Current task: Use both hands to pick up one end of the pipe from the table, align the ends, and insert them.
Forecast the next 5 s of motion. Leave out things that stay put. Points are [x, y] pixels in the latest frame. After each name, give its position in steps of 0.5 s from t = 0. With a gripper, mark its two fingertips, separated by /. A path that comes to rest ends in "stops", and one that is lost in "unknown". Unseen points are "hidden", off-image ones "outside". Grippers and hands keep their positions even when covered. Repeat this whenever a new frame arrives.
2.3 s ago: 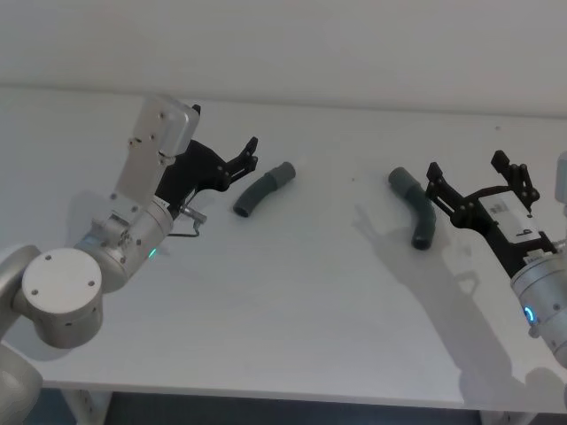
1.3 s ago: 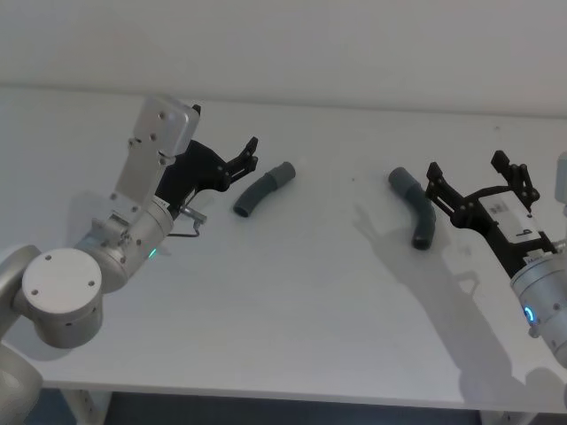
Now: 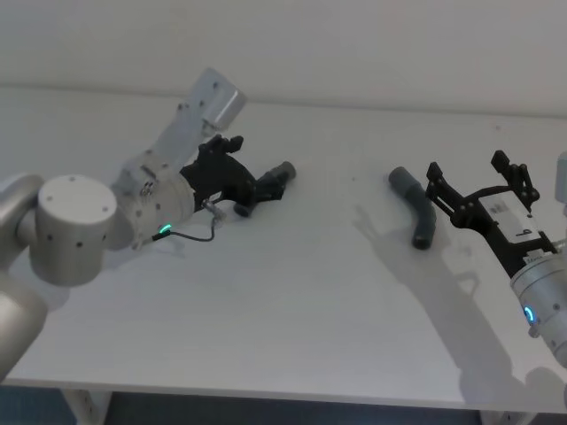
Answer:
robot's left gripper: [243, 142]/[286, 179] [259, 157]/[298, 191] [262, 165]/[300, 197] [259, 166]/[297, 198] [262, 171]/[298, 202] [265, 173]/[297, 201] [272, 179]/[290, 194] stops
robot's right gripper: [433, 165]/[495, 153] [433, 165]/[495, 153] [433, 165]/[495, 153] [433, 165]/[495, 153] [433, 165]/[495, 153] [433, 165]/[495, 153] [433, 165]/[495, 153] [417, 173]/[475, 155] [400, 184]/[452, 164] [398, 184]/[448, 168] [394, 193]/[442, 178]

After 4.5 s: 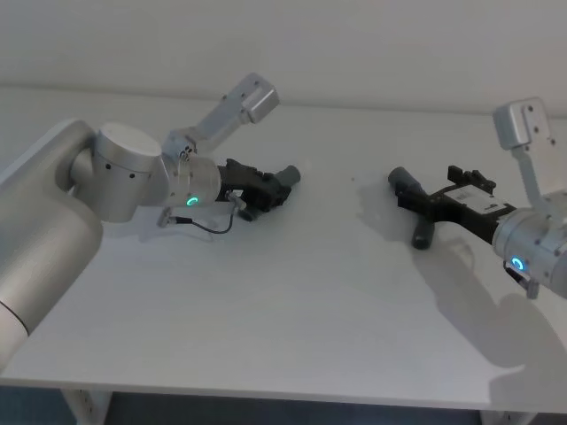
gray hose with white connector: [273, 189] [273, 189] [273, 189] [273, 189] [273, 189] [273, 189] [274, 168] [276, 142] [277, 142] [278, 142] [284, 148]
gray hose with wide socket: [419, 205] [419, 205] [419, 205] [419, 205] [419, 205] [416, 207] [412, 185] [408, 158] [408, 165] [408, 173] [409, 183]
robot's left gripper: [273, 181]/[286, 192] [273, 181]/[286, 192] [273, 181]/[286, 192] [273, 181]/[286, 192] [273, 181]/[286, 192] [273, 181]/[286, 192] [273, 165]/[285, 176] [281, 133]/[292, 147] [285, 131]/[292, 149] [288, 133]/[292, 151] [297, 139]/[301, 158]
robot's right gripper: [398, 184]/[448, 168] [394, 193]/[442, 178] [391, 201]/[439, 185] [390, 206]/[437, 191] [399, 204]/[427, 195] [408, 202]/[420, 199] [402, 187]/[415, 183] [399, 153]/[412, 147] [398, 152]/[409, 143] [395, 175]/[403, 162] [398, 194]/[404, 181]

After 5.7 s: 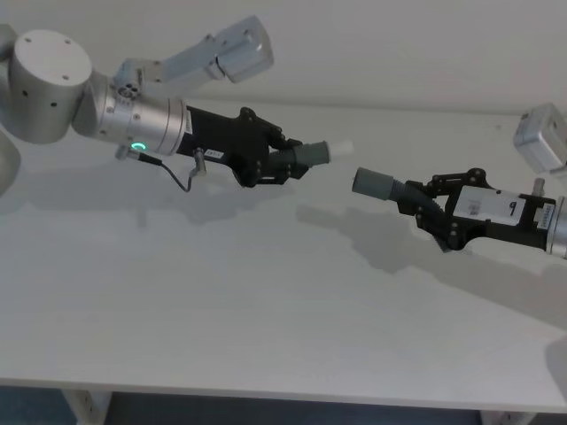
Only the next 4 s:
gray hose with white connector: [292, 158] [295, 161] [295, 165] [294, 168] [295, 170] [297, 173] [301, 181] [300, 186] [298, 187]
gray hose with wide socket: [411, 197] [413, 197] [414, 197] [414, 195] [410, 191] [407, 189] [405, 191] stops
robot's left gripper: [301, 151]/[304, 170] [304, 156]/[307, 174] [304, 160]/[308, 178] [303, 164]/[307, 182] [303, 166]/[306, 184] [307, 168]/[310, 185] [314, 175]/[316, 193] [312, 181]/[314, 199] [310, 182]/[312, 199]
robot's right gripper: [399, 201]/[405, 188] [400, 200]/[406, 187] [402, 201]/[408, 188] [401, 200]/[407, 187] [397, 195]/[403, 182] [393, 193]/[399, 179] [389, 191]/[395, 178] stops

